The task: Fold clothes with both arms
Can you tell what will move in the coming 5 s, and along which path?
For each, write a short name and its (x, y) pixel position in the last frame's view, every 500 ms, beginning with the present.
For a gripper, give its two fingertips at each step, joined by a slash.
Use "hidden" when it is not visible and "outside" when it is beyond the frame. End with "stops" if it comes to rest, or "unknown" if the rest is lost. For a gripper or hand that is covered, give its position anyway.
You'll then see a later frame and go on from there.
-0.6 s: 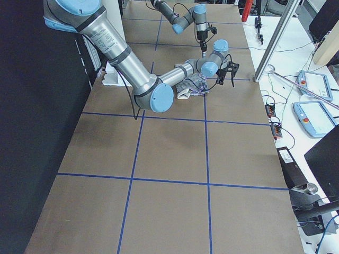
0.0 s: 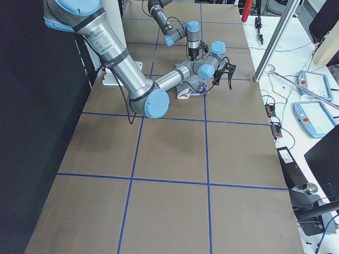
robot's left gripper: (194, 73)/(194, 73) (204, 74)/(204, 74) (216, 65)/(216, 65) (217, 48)/(217, 48) (213, 25)/(213, 25) (207, 3)/(207, 3) outside outside outside outside/(185, 3) outside/(185, 4)
robot's right gripper: (217, 85)/(217, 85) (215, 88)/(215, 88) (215, 90)/(215, 90) (218, 104)/(218, 104) (223, 132)/(223, 132) (216, 157)/(216, 157) (204, 157)/(205, 161) (194, 157)/(196, 173) (191, 158)/(193, 175) stops

